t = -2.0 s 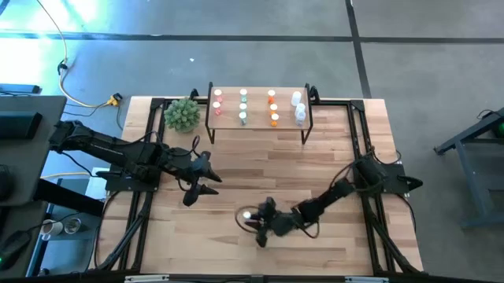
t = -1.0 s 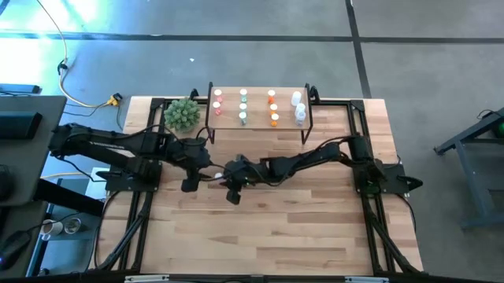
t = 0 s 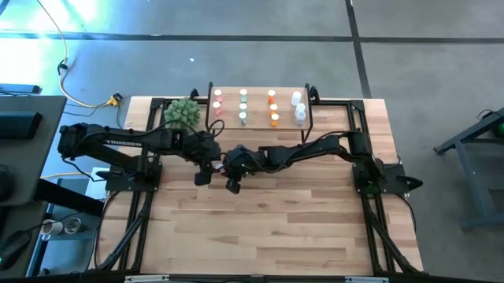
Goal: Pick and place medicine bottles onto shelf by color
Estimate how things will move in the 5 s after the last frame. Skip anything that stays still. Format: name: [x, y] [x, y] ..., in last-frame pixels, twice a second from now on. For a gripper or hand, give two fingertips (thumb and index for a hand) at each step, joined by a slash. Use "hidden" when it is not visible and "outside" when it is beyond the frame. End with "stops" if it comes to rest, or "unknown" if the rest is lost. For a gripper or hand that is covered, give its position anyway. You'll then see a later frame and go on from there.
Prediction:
pink bottle with white cap: [218, 168] [218, 168] [218, 168] [218, 168] [218, 168] [217, 166] [213, 163] [207, 154] [204, 126] [217, 108] [219, 109]
robot's left gripper: [220, 161]/[220, 172] [222, 164]/[221, 174] [222, 166]/[221, 173] [222, 166]/[221, 172] [221, 165]/[221, 171] [219, 162]/[219, 168] [216, 159]/[216, 165] [208, 149]/[208, 155] [204, 121]/[206, 127] [210, 111]/[213, 117] [214, 113]/[216, 119]
robot's right gripper: [221, 173]/[223, 169] [221, 173]/[223, 170] [221, 173]/[223, 170] [221, 173]/[223, 170] [221, 174]/[224, 168] [230, 177]/[234, 167] [233, 172]/[237, 163] [240, 166]/[245, 156] [243, 150]/[249, 141] [254, 127]/[261, 118] [262, 116]/[269, 107]

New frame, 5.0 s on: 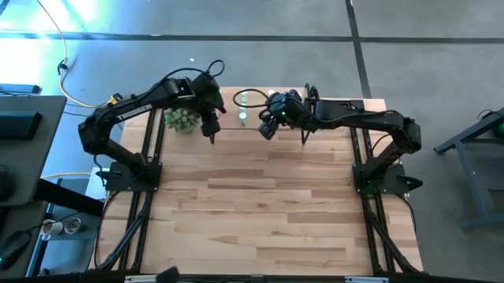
robot's left gripper: [214, 113]/[216, 119] [217, 113]/[219, 119] [217, 113]/[219, 119] [216, 113]/[219, 121] [216, 110]/[219, 120] [218, 105]/[221, 115] [215, 113]/[217, 123] [211, 144]/[211, 155] [206, 161]/[205, 171] [203, 163]/[202, 173] [202, 164]/[201, 174]
robot's right gripper: [262, 116]/[269, 107] [262, 116]/[269, 107] [262, 116]/[270, 108] [262, 116]/[270, 108] [262, 116]/[270, 108] [262, 116]/[270, 108] [267, 119]/[274, 109] [284, 141]/[290, 131] [294, 159]/[298, 149] [297, 152]/[300, 143] [311, 102]/[319, 95]

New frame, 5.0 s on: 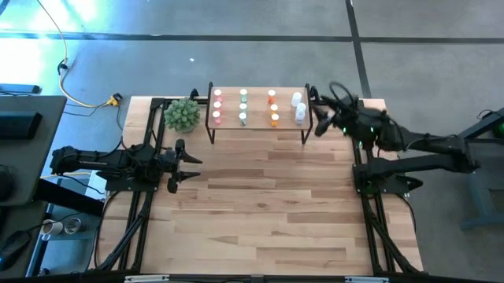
robot's right gripper: [309, 105]/[318, 98] [308, 82]/[318, 77] [298, 83]/[309, 79] [284, 98]/[293, 94] [282, 101]/[291, 98] stops

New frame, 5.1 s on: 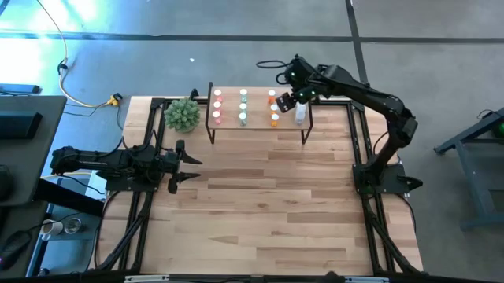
robot's right gripper: [284, 103]/[293, 98] [285, 118]/[294, 113] [284, 120]/[293, 116] [286, 122]/[295, 118] [288, 124]/[296, 118] [287, 132]/[293, 121] [293, 152]/[298, 141] [307, 161]/[311, 151] [311, 165]/[313, 156] stops

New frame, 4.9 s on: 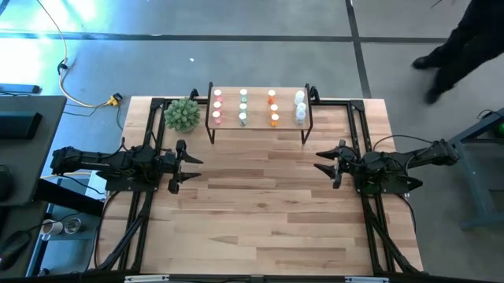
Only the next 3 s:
passerby's left hand: outside [441, 24]/[431, 27] [415, 92]/[405, 94] [423, 163]/[417, 162] [445, 229]/[440, 222] outside outside
passerby's right hand: outside [488, 72]/[484, 78] [482, 128]/[479, 135] [486, 197]/[488, 207] outside outside outside
operator's hand: outside outside outside outside [0, 257]/[8, 253] [0, 252]/[10, 246] [0, 246]/[12, 239]

